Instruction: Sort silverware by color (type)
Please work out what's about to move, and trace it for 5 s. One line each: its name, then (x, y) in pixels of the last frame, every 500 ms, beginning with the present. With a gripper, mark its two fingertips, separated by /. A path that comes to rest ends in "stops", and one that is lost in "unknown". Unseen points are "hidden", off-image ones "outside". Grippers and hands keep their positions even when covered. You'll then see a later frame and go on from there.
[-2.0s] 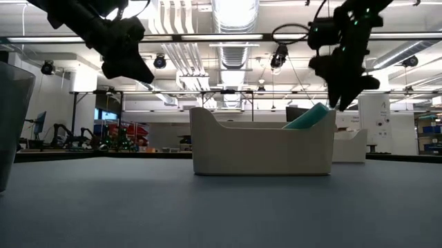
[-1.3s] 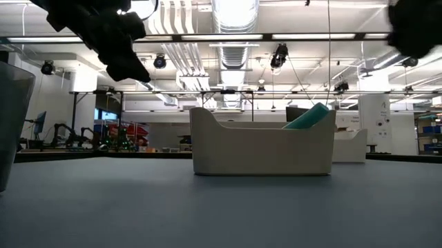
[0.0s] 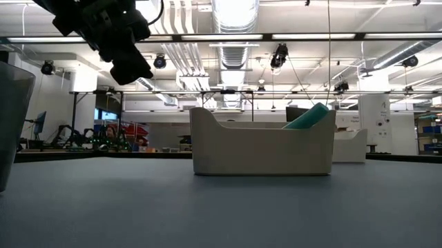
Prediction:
gray-handled spoon: hidden hidden (374, 88) (253, 52) (237, 45) (217, 43) (204, 43) (204, 44) (193, 37) (173, 28) hidden
robot's left gripper: (150, 75)/(148, 70) (150, 75)/(148, 69) (169, 53)/(167, 48) (204, 41)/(205, 35) (208, 33)/(209, 26) (210, 39)/(213, 29) (205, 49)/(209, 42) (205, 50)/(205, 49) (200, 51)/(200, 51) outside outside
robot's right gripper: outside outside (354, 75)/(355, 76) (248, 35)/(249, 36) (231, 33)/(232, 33) (214, 31)/(215, 32) (203, 30)/(204, 31) (202, 30)/(204, 32) (215, 33)/(223, 41) (270, 38)/(275, 43) (284, 52)/(287, 57)

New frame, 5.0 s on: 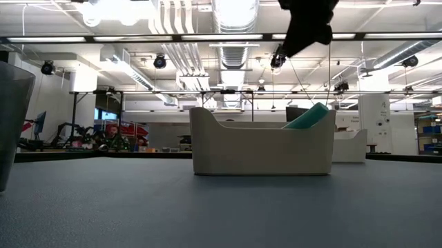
gray-handled spoon: hidden (9, 57) (31, 74) hidden hidden hidden hidden hidden hidden hidden hidden
silver metal utensil: hidden hidden hidden hidden hidden hidden hidden (391, 101) (327, 103) hidden hidden
robot's left gripper: outside outside outside outside outside outside outside (92, 28)/(91, 17) (161, 50)/(165, 45) (176, 69)/(179, 68) (195, 101)/(197, 99)
robot's right gripper: (284, 52)/(287, 57) (365, 82)/(362, 87) outside outside outside outside outside (389, 107)/(389, 107) (318, 106)/(319, 106) (316, 135)/(318, 134) (292, 112)/(299, 114)

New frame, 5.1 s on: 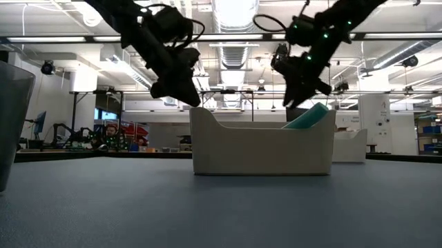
teal-handled spoon: hidden hidden hidden hidden hidden (241, 93) (246, 75) (250, 72) hidden hidden hidden
robot's left gripper: (197, 104)/(199, 102) (189, 90)/(192, 89) (160, 88)/(162, 88) (143, 89)/(145, 89) (133, 86)/(135, 86) (126, 78)/(128, 78) (129, 77)/(130, 77) (127, 79)/(128, 79) (130, 77)/(131, 77) (133, 75)/(134, 75) (134, 73)/(136, 74)
robot's right gripper: (285, 107)/(291, 109) (251, 121)/(256, 123) (240, 145)/(246, 147) (244, 163)/(251, 164) (244, 151)/(246, 152) (242, 84)/(243, 86) (251, 75)/(252, 78) (257, 76)/(261, 87) (245, 109)/(254, 114) (237, 154)/(244, 155) (240, 156)/(247, 157)

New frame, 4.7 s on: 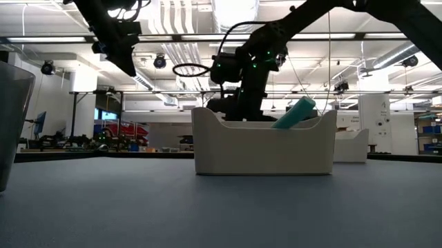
robot's left gripper: (132, 75)/(134, 75) (134, 73)/(135, 73) (132, 74)/(134, 74) (132, 74)/(134, 74) (130, 76)/(131, 76) (124, 81)/(125, 80) (141, 80)/(141, 78) (186, 97)/(184, 96) (211, 121)/(210, 120) (221, 129)/(221, 129) (226, 151)/(225, 151)
robot's right gripper: (234, 149)/(241, 151) (244, 162)/(251, 163) (249, 163)/(251, 163) (243, 139)/(245, 140) (230, 98)/(231, 99) (243, 104)/(246, 108) (259, 91)/(266, 99) (279, 72)/(285, 77) (287, 63)/(293, 67) (328, 65)/(332, 67) (334, 48)/(338, 50)

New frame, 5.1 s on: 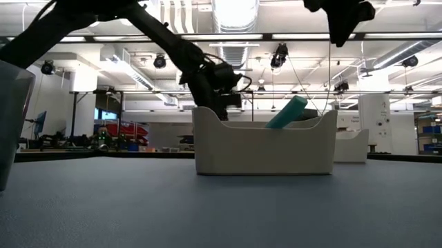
dark metal spoon: hidden hidden hidden hidden (175, 157) (166, 156) (173, 158) (172, 158) (171, 158) (166, 158) (165, 158)
robot's left gripper: (228, 147)/(228, 147) (224, 151)/(220, 153) (211, 159)/(207, 160) (194, 160)/(196, 161) (157, 158)/(158, 159) (155, 152)/(156, 153) (185, 144)/(189, 144) (175, 158)/(181, 160) (171, 153)/(178, 155) (157, 161)/(164, 164) (163, 166)/(164, 167)

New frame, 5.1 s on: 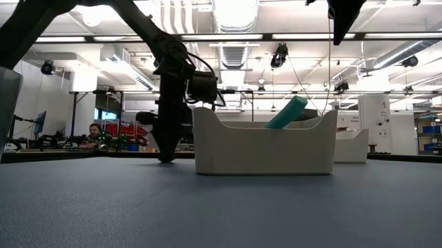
dark metal spoon: (166, 158) (162, 158) (162, 158) (162, 158) (162, 158) (160, 158) (164, 143) (173, 116) (102, 48) hidden hidden
robot's left gripper: (165, 165)/(166, 166) (177, 158)/(177, 158) (159, 153)/(158, 155) (161, 154)/(157, 155) (161, 153)/(157, 154) (158, 160)/(154, 161) (159, 163)/(158, 163) (181, 138)/(181, 138) (163, 54)/(163, 54) outside outside
robot's right gripper: (337, 44)/(336, 46) (337, 44)/(336, 46) (337, 44)/(336, 46) (336, 44)/(336, 46) (336, 44)/(337, 46) (334, 44)/(335, 46) (332, 43)/(333, 45) (331, 43)/(333, 45) (323, 54)/(324, 55) (306, 62)/(308, 64) (305, 59)/(307, 62)

